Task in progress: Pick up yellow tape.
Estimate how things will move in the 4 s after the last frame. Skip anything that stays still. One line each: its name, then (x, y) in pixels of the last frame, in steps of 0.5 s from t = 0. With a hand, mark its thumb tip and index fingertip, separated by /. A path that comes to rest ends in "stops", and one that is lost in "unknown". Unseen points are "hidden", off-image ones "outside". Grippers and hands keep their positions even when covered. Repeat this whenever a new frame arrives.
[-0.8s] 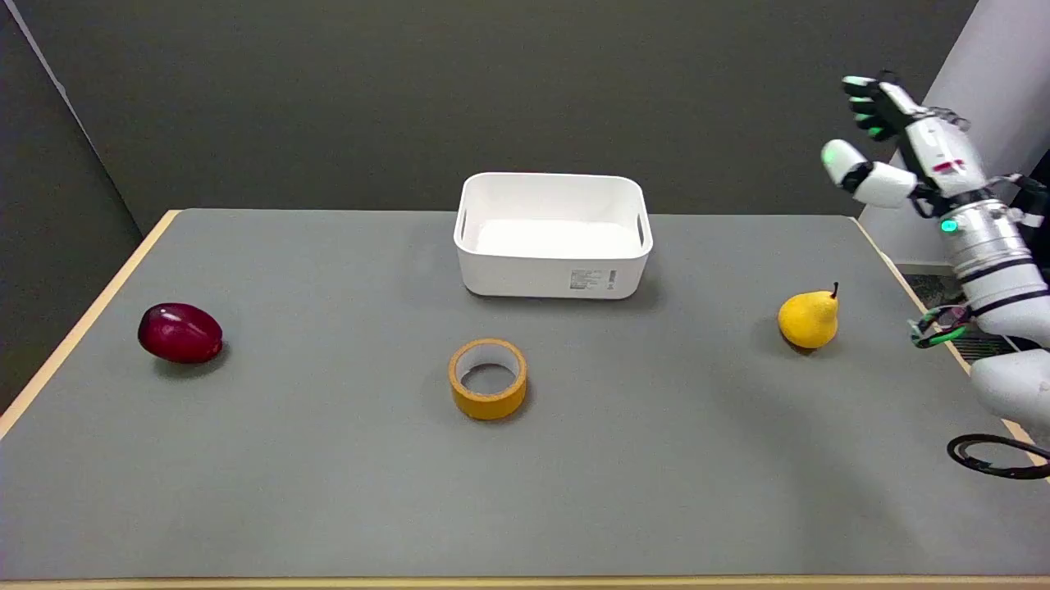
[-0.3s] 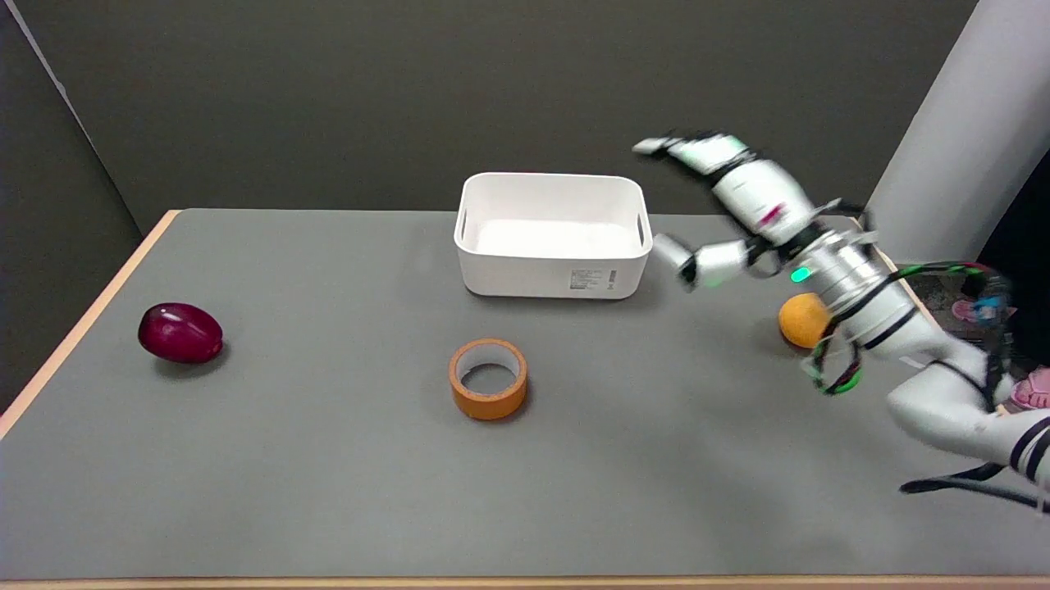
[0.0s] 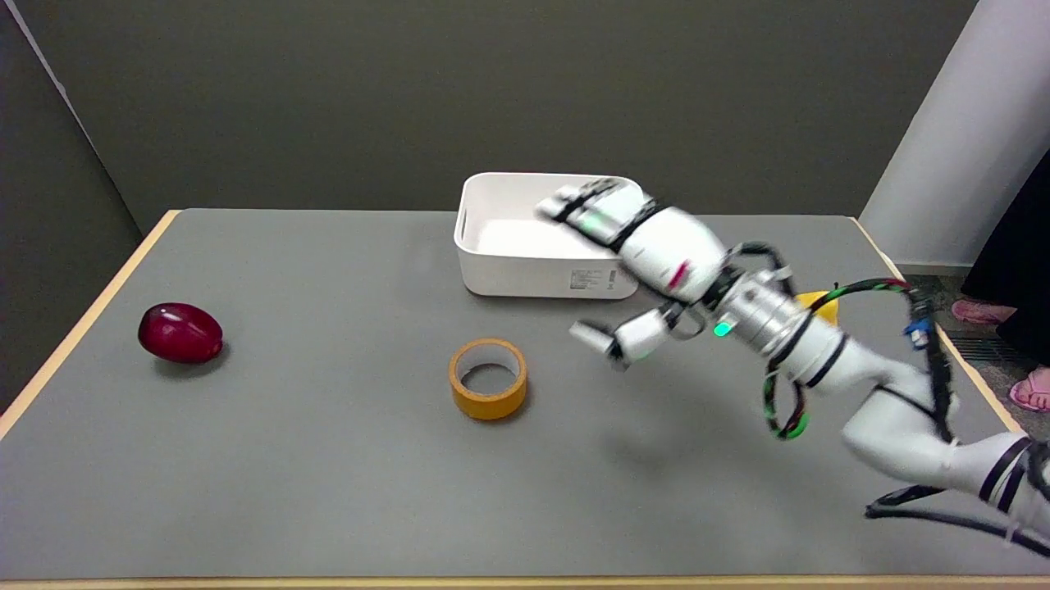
white robot hand: (574, 328)/(540, 206) (482, 420)/(422, 298) (456, 412)/(410, 314) (430, 405)/(399, 329) (448, 415)/(421, 343) (466, 418)/(433, 347) (476, 432)/(451, 353) (477, 441)/(468, 354) (474, 433)/(469, 346)

